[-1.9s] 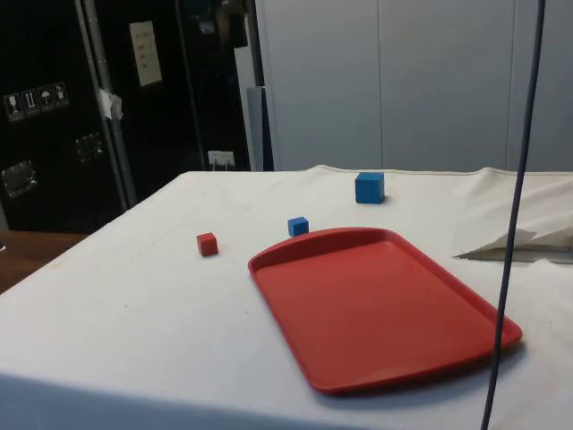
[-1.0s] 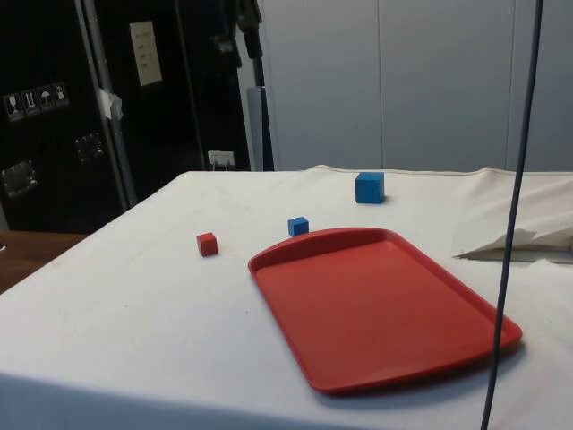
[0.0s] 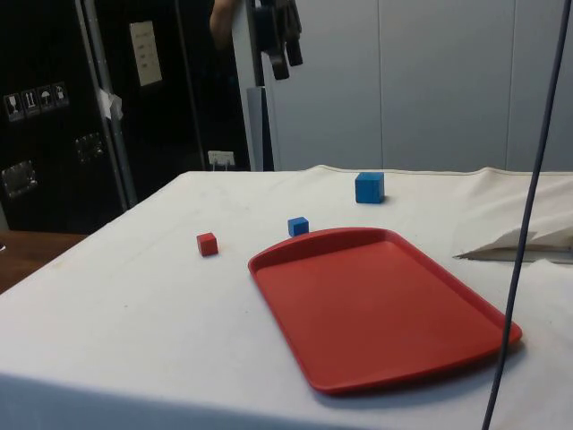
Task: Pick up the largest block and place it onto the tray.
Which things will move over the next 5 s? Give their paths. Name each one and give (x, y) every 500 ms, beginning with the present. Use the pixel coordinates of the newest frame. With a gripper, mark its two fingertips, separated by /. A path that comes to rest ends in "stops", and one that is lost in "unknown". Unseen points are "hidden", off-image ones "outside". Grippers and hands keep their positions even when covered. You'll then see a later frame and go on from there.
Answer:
robot gripper: (282, 77)/(296, 63) (304, 99)/(315, 85) (326, 109)/(335, 95) (342, 120)/(349, 106) (348, 135)/(356, 120) (355, 149)/(364, 133) (359, 158)/(369, 145) (362, 174)/(372, 161) (366, 179)/(377, 167) (364, 187)/(376, 174) (367, 189)/(374, 179)

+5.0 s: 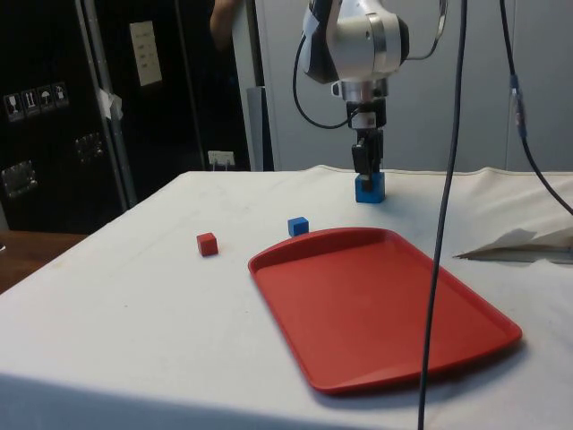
large blue block: (370, 188) (364, 181) (356, 167) (343, 157) (331, 149) (321, 150) (314, 157) (309, 161) (307, 171) (308, 185) (309, 200)
robot gripper: (367, 189)/(374, 179) (362, 182)/(369, 172) (355, 167)/(362, 159) (341, 157)/(348, 149) (329, 148)/(335, 141) (319, 150)/(325, 142) (312, 158)/(318, 150) (307, 162)/(312, 154) (306, 173)/(311, 163) (306, 188)/(311, 178) (307, 203)/(311, 192)

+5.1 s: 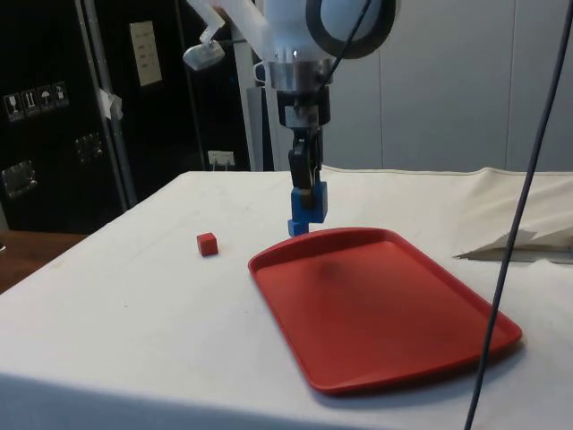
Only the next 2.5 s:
large blue block: (309, 202) (317, 228) (321, 257) stops
robot gripper: (307, 206)/(312, 194) (316, 233)/(320, 219) (321, 262)/(324, 247) (319, 263)/(326, 236) (319, 263)/(326, 236) (303, 234)/(312, 207)

